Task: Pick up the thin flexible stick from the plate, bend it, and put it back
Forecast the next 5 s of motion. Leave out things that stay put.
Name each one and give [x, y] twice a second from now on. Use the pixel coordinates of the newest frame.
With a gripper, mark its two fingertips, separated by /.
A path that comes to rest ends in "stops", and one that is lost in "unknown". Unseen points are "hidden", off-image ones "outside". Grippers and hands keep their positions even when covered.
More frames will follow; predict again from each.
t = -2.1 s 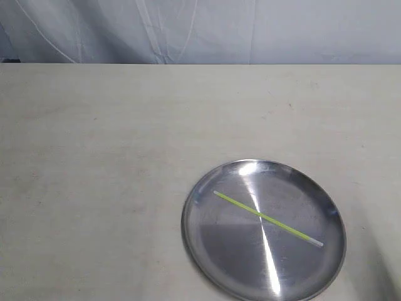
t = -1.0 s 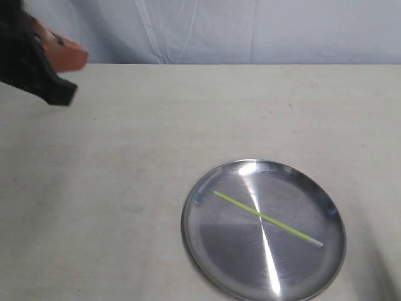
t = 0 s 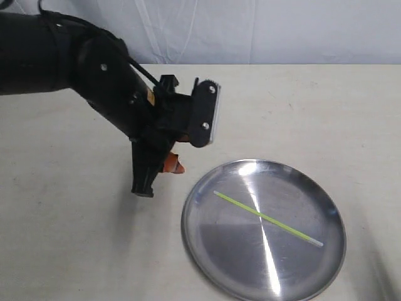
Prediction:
thin yellow-green glow stick: [268, 218] [268, 218] [268, 218] [268, 218] [269, 218] [269, 218] [269, 218] [269, 218] [268, 216] [268, 209] [271, 202]
robot's left gripper: [184, 140]/[178, 171] [219, 175]/[208, 204] [236, 188]/[226, 214] [234, 198]/[224, 223] [225, 201]/[221, 218] [239, 170]/[238, 196] [229, 178]/[222, 200] [230, 186]/[221, 212] [226, 192]/[221, 214] [223, 203]/[223, 205] [226, 198]/[226, 200]

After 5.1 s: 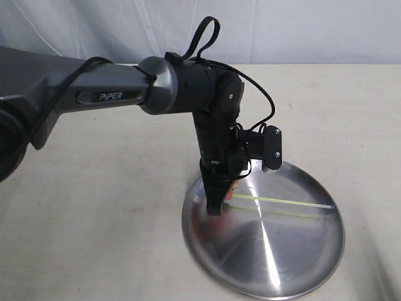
thin yellow-green glow stick: [271, 200] [269, 198] [264, 205] stops
robot's left gripper: [228, 195]/[228, 197] [227, 188]/[227, 190] [244, 167]/[244, 168] [226, 184]/[226, 184] [233, 168]/[233, 181] [231, 166]/[228, 193] [226, 161]/[215, 189] [228, 179]/[221, 202] [233, 158]/[226, 189] [226, 172]/[221, 198] [228, 173]/[221, 199]

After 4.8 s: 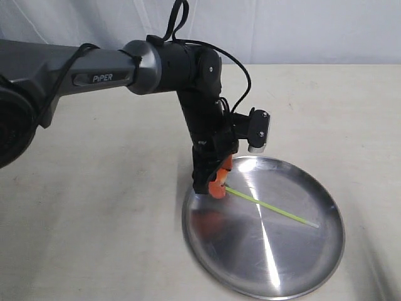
thin yellow-green glow stick: [263, 204] [263, 204] [263, 199] [264, 197] [271, 188] [276, 177] [282, 153] [289, 135] [296, 127] [300, 119] [303, 110]
robot's left gripper: [227, 172]/[220, 198] [228, 176]/[222, 202] [224, 190]/[224, 192] [225, 191]/[224, 193] [230, 177]/[229, 179] [234, 167]/[233, 169] [233, 144]/[233, 146] [236, 125]/[236, 127] [243, 123]/[242, 125] [245, 121]/[244, 123] [248, 110]/[248, 112]
robot's right gripper: outside outside outside outside outside outside outside outside outside outside [400, 120]/outside

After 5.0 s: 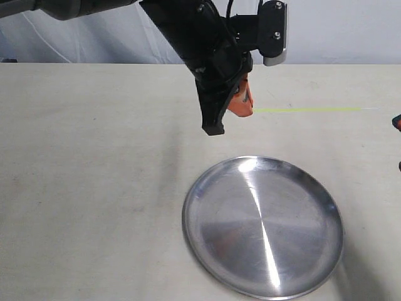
thin yellow-green glow stick: [303, 110] [306, 106] [321, 106] [344, 125] [347, 129] [346, 130] [345, 121] [342, 118] [330, 109] [314, 87] [302, 58]
robot's left gripper: [248, 110]/[248, 112] [250, 108]/[250, 110] [261, 109]/[261, 111] [278, 125]/[278, 127] [283, 134]/[282, 136] [277, 141]/[276, 149] [277, 132]/[274, 162] [285, 136]/[284, 157] [283, 139]/[283, 141] [268, 119]/[268, 122] [256, 96]/[256, 99]
robot's right gripper: [400, 120]/outside [395, 100]/[398, 145] [392, 99]/[396, 143] [397, 87]/[400, 126] outside outside outside [394, 85]/[394, 86] [367, 59]/[368, 61] [346, 55]/[347, 56] [333, 19]/[333, 21]

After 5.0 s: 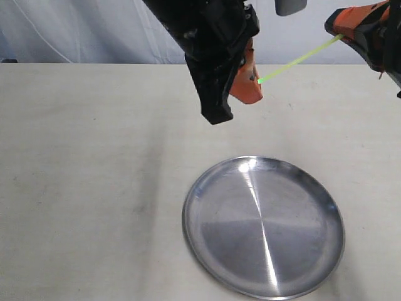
thin yellow-green glow stick: [302, 58] [294, 54] [286, 52] [274, 49] [259, 44] [240, 34] [226, 31] [219, 29] [214, 24] [208, 24] [201, 46]
robot's left gripper: [256, 96]/[256, 99] [262, 92]/[262, 95] [274, 61]/[274, 64] [264, 57]/[264, 60] [239, 48]/[239, 51] [226, 32]/[227, 34] [209, 36]/[210, 37] [219, 53]/[220, 54] [225, 43]/[226, 44] [229, 47]/[229, 48] [223, 64]/[223, 65]
robot's right gripper: [333, 19]/[333, 21] [316, 19]/[317, 21] [274, 39]/[275, 40] [259, 37]/[260, 38] [255, 38]/[256, 39] [229, 42]/[230, 43] [222, 42]/[223, 44] [231, 18]/[231, 19] [219, 20]/[220, 22] [207, 25]/[208, 27] [187, 61]/[188, 62]

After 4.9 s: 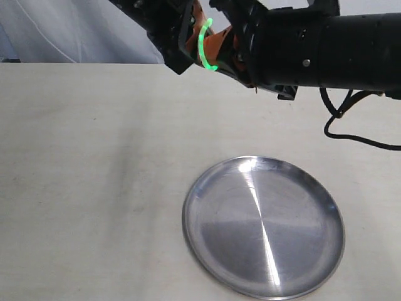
thin yellow-green glow stick: [201, 43] [202, 59] [201, 70] [200, 80] [203, 86] [209, 80] [214, 77] [220, 70] [227, 60] [234, 50] [246, 59]
robot's left gripper: [224, 60]/[224, 61] [220, 73]/[220, 74] [211, 82]/[212, 83] [203, 92]/[203, 93] [193, 95]/[194, 96] [194, 90]/[194, 91] [194, 90]/[194, 91] [205, 101]/[206, 102] [222, 97]/[223, 98] [232, 93]/[233, 93] [245, 114]/[245, 114]
robot's right gripper: [190, 54]/[191, 55] [186, 77]/[187, 78] [183, 90]/[185, 90] [186, 101]/[187, 101] [193, 103]/[194, 103] [205, 91]/[206, 91] [217, 76]/[218, 76] [229, 61]/[231, 61] [242, 45]/[243, 45] [243, 47]/[244, 47] [245, 46]/[246, 46]

